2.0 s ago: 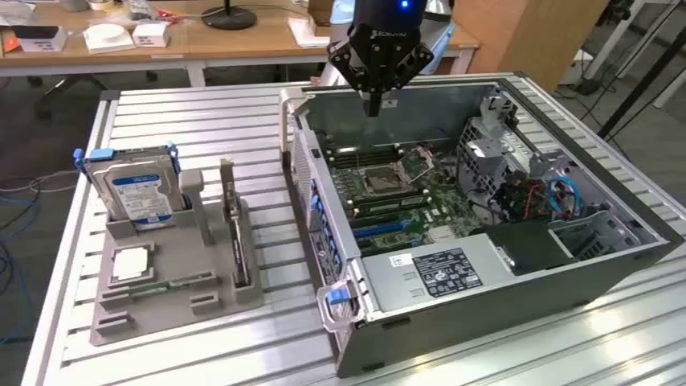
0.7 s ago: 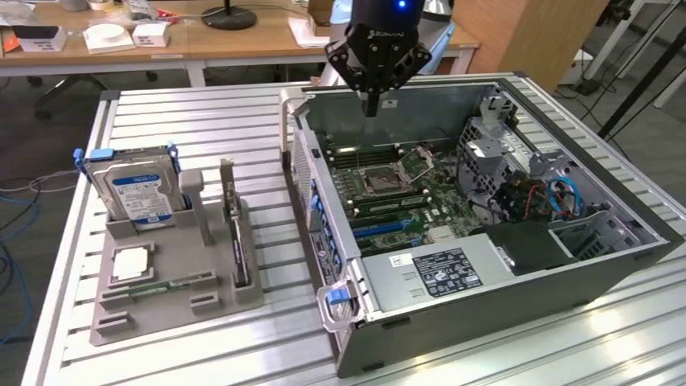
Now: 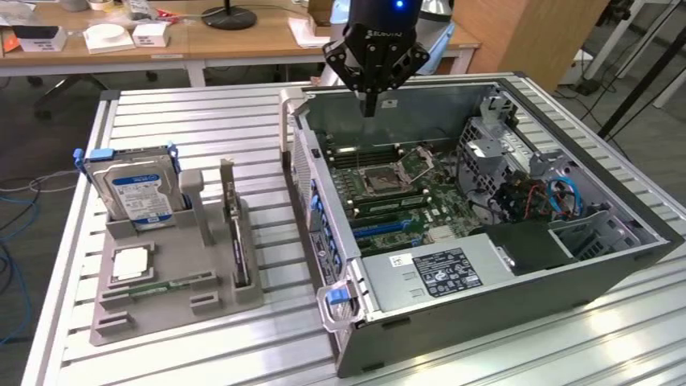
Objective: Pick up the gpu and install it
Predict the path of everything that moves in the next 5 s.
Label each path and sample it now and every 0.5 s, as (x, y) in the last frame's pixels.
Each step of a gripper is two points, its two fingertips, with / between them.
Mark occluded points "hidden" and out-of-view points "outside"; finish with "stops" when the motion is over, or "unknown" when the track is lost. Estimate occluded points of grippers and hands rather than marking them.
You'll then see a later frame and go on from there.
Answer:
gripper: (366, 114)/(366, 114) (363, 114)/(363, 114) (361, 114)/(361, 114) (359, 115)/(358, 115) (356, 115)/(355, 115) (353, 115)/(353, 115) (352, 115)/(352, 115) (350, 115)/(350, 115) (348, 116)/(348, 116) stops

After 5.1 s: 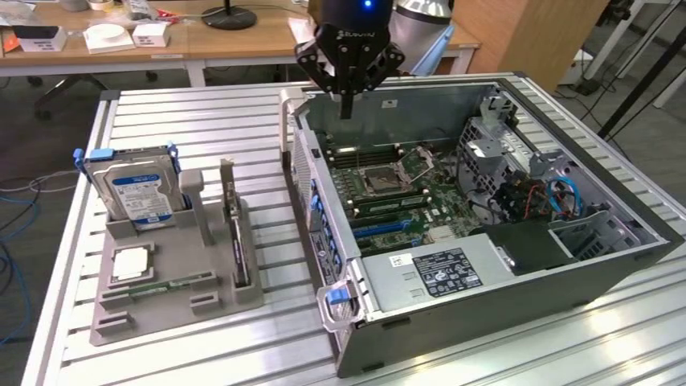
gripper: (343, 116)/(343, 116) (341, 116)/(340, 116) (337, 117)/(337, 117) (335, 117)/(334, 117) (332, 117)/(331, 117) (329, 117)/(328, 118) (326, 118)/(326, 118) (323, 118)/(323, 118) (320, 118)/(319, 118) (317, 119)/(316, 119) (314, 119)/(313, 119)

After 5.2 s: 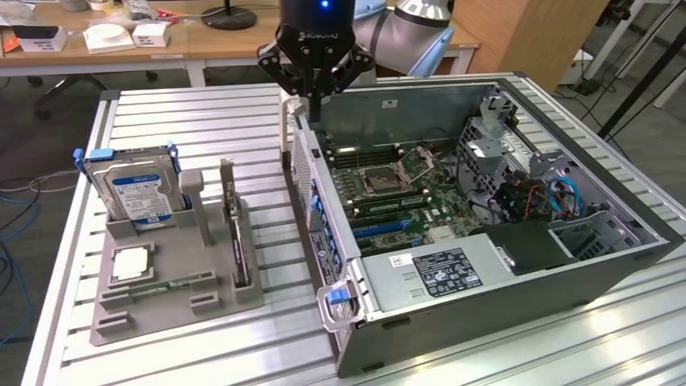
gripper: (313, 119)/(312, 119) (310, 120)/(310, 120) (308, 120)/(308, 120) (305, 120)/(305, 120) (303, 120)/(302, 120) (300, 121)/(300, 121) (298, 121)/(297, 121) (295, 121)/(294, 121) (292, 122)/(292, 122) stops

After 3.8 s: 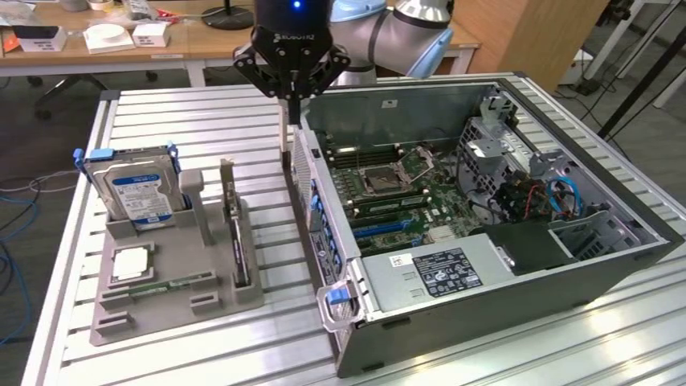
gripper: (293, 122)/(293, 122) (291, 122)/(290, 122) (288, 122)/(288, 122) (286, 122)/(285, 122) (283, 123)/(283, 123) (281, 123)/(281, 123) (279, 123)/(278, 123) (276, 124)/(276, 124) (274, 124)/(274, 124) stops

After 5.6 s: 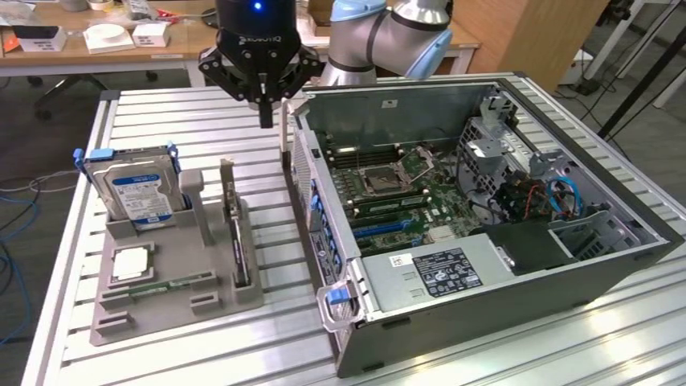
gripper: (266, 125)/(266, 125) (264, 126)/(263, 126) (261, 127)/(260, 127) (258, 128)/(258, 128) (255, 130)/(255, 130) (253, 132)/(253, 132) (251, 134)/(251, 134) (249, 137)/(248, 137) (247, 140)/(246, 140) (244, 143)/(244, 143) (241, 145)/(241, 145)

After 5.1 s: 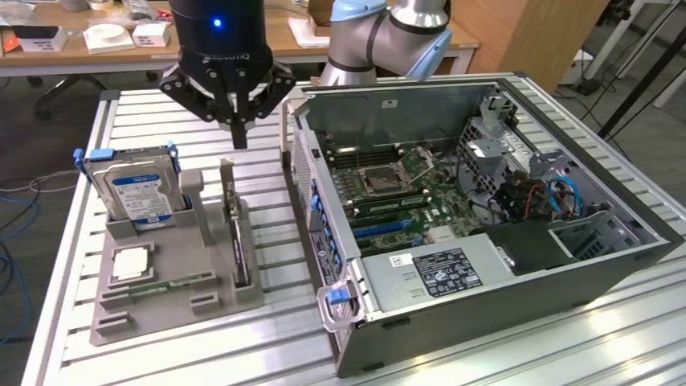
gripper: (241, 146)/(240, 146) (237, 148)/(236, 148) (232, 150)/(232, 151) (230, 151)/(229, 151) (230, 151)/(229, 151) (230, 152)/(229, 152) (229, 153)/(229, 153) (229, 154)/(229, 155) (229, 156)/(228, 156) (229, 159)/(228, 159) (229, 162)/(229, 163)

